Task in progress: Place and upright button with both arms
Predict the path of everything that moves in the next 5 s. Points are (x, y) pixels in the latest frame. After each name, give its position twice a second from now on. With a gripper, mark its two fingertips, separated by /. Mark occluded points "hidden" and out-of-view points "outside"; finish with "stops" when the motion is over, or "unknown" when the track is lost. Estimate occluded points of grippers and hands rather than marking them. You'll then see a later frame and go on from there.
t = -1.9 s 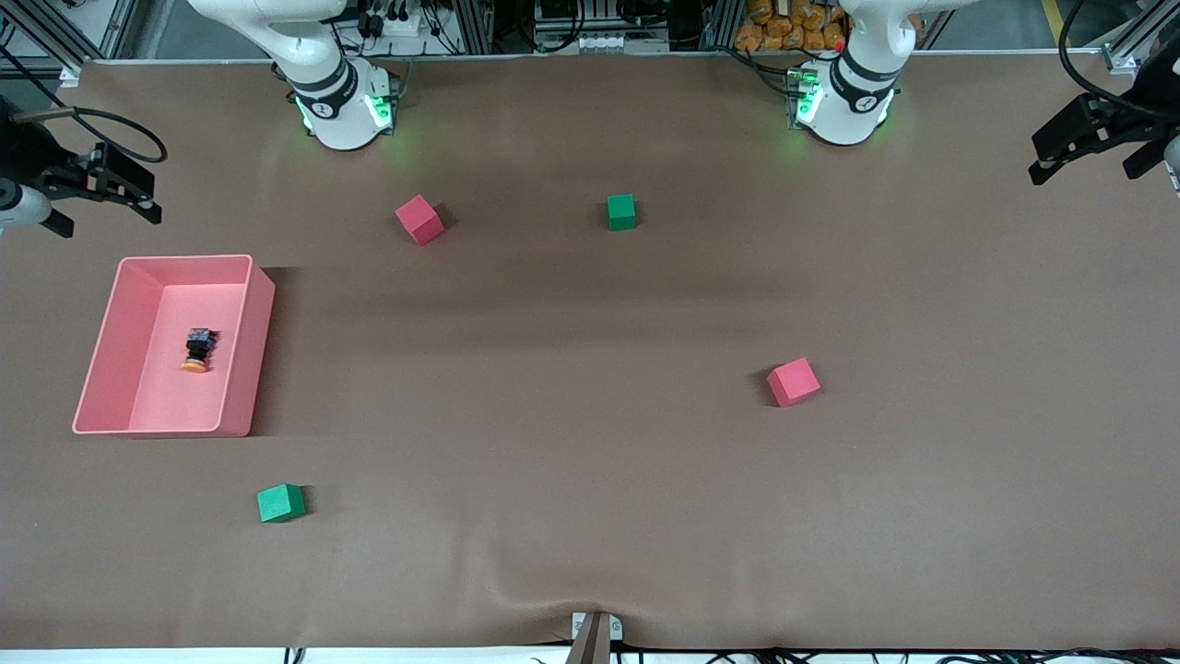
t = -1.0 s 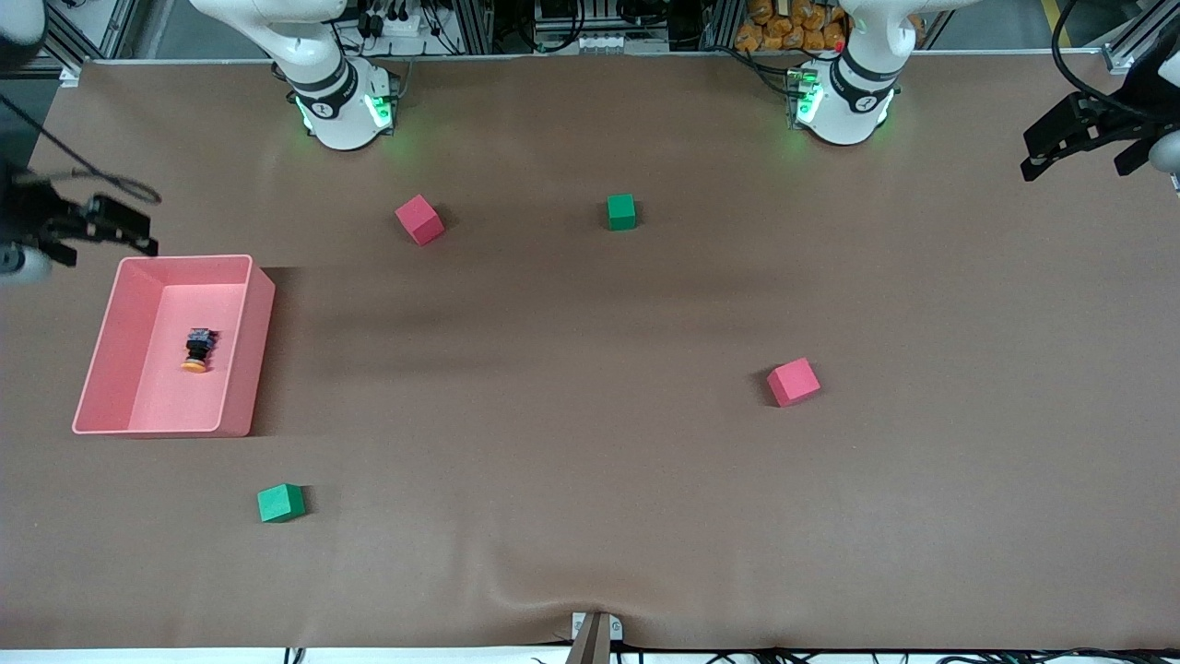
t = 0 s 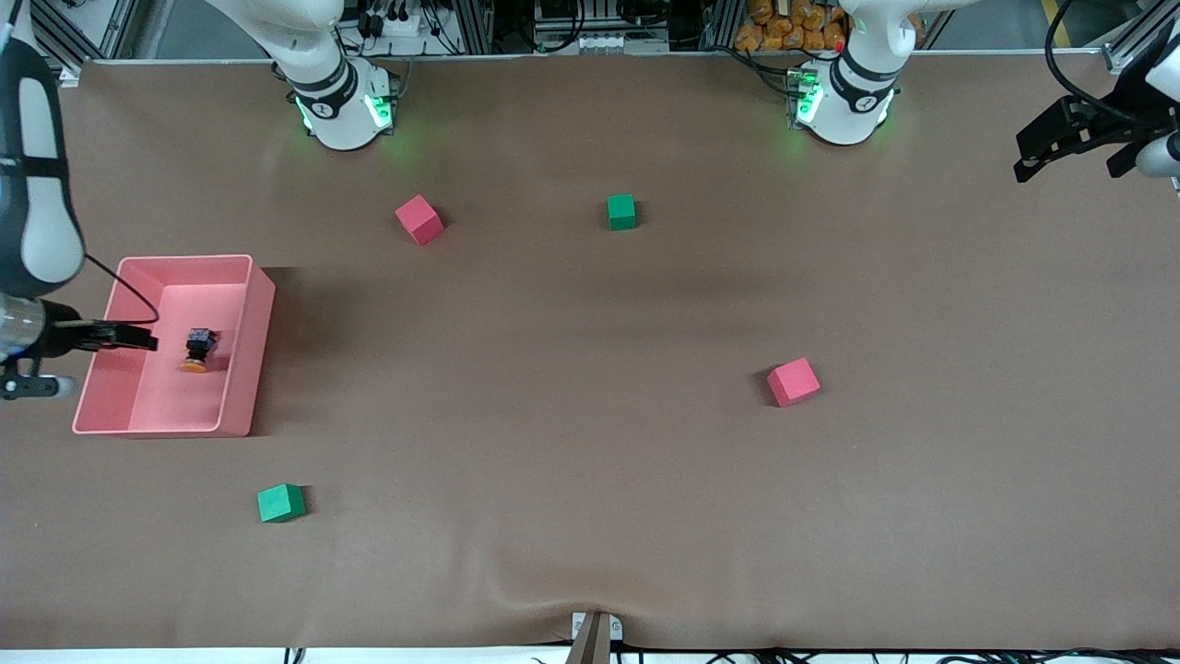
black push button with orange cap: (199, 349) (199, 349) (199, 349) (199, 349) (177, 349) (153, 349) (249, 360) (444, 372) (574, 361) (602, 355) (607, 356)
robot's left gripper: (1021, 176)/(1108, 170) (1038, 178)/(1124, 169) (1063, 177)/(1149, 166) (1070, 176)/(1156, 166) (1069, 176)/(1157, 166) (1068, 176)/(1156, 167) (1068, 176)/(1156, 167) (1068, 176)/(1156, 167) (1061, 182)/(1146, 173) (1025, 199)/(1105, 192) (974, 231)/(1046, 228)
robot's right gripper: (96, 344)/(150, 344) (136, 359)/(186, 354) (158, 361)/(204, 356) (174, 365)/(217, 361) (184, 367)/(204, 364) (144, 366)/(166, 363) (221, 382)/(245, 380) (427, 392)/(451, 391) (558, 373)/(580, 372) (593, 363)/(614, 361) (586, 374)/(628, 368)

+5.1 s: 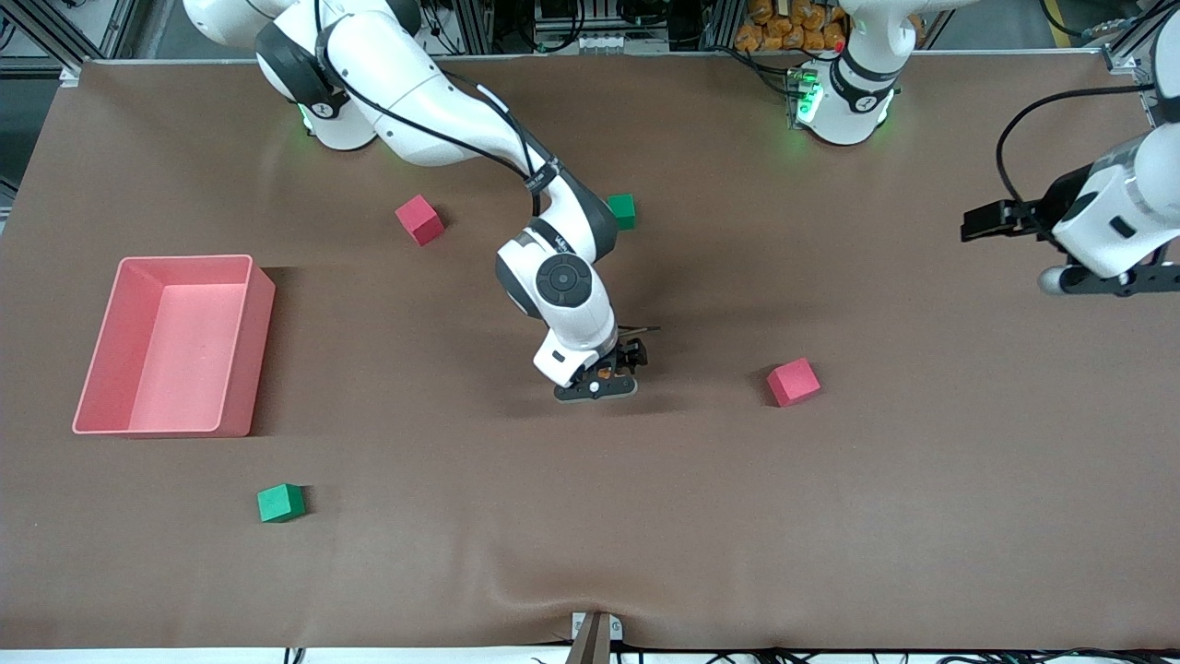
robot's left gripper: (965, 235)/(1035, 233) (884, 252)/(946, 257) (762, 253)/(823, 255) (674, 283)/(731, 285) (618, 311)/(670, 314) (599, 329)/(649, 333) (590, 338)/(635, 341) (588, 340)/(632, 343) (586, 344)/(629, 346) (592, 345)/(624, 347) (598, 347)/(618, 348)
robot's right gripper: (583, 376)/(630, 370) (528, 420)/(582, 420) (345, 422)/(406, 437) (196, 362)/(256, 383) (124, 273)/(187, 295) (127, 229)/(192, 244) (96, 236)/(168, 243) (83, 239)/(159, 245) (79, 235)/(159, 237) stops

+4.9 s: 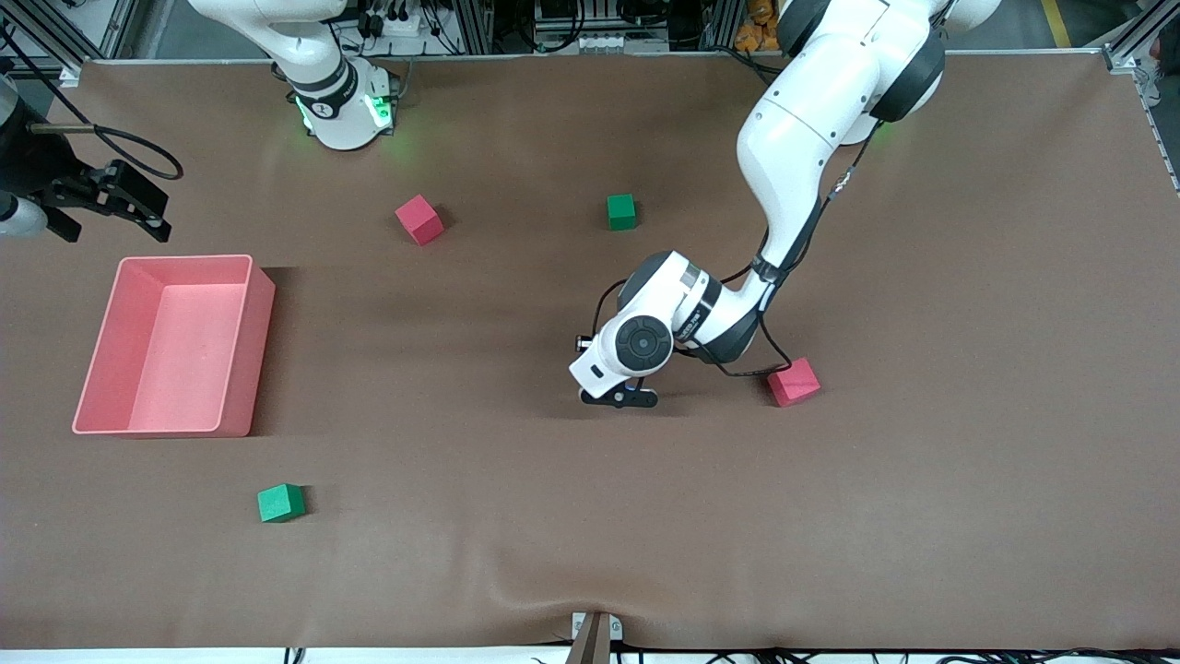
black push button with orange cap: hidden hidden hidden (548, 369) (532, 350) (541, 337) (549, 341) stops
robot's left gripper: (598, 347)/(619, 348) (587, 352)/(608, 351) (555, 364)/(576, 360) (537, 364)/(558, 358) (517, 349)/(538, 344) (534, 341)/(554, 335) (543, 349)/(563, 344) (542, 354)/(563, 350) (519, 340)/(564, 332) (501, 278)/(543, 262) (482, 232)/(526, 211)

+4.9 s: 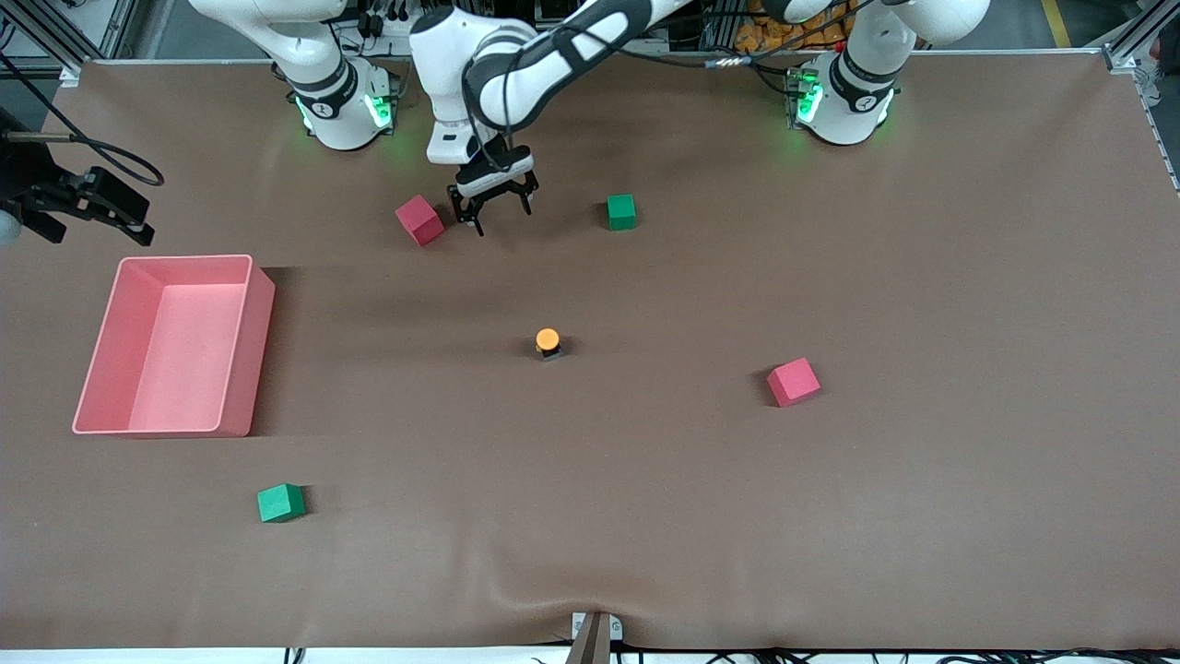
robot's left gripper: (482, 233)/(525, 213) (519, 232)/(571, 202) (650, 254)/(708, 216) (826, 283)/(894, 250) (938, 295)/(1018, 282) (990, 263)/(1075, 261) (989, 212)/(1072, 212) (979, 190)/(1061, 191) (990, 178)/(1071, 179) stops

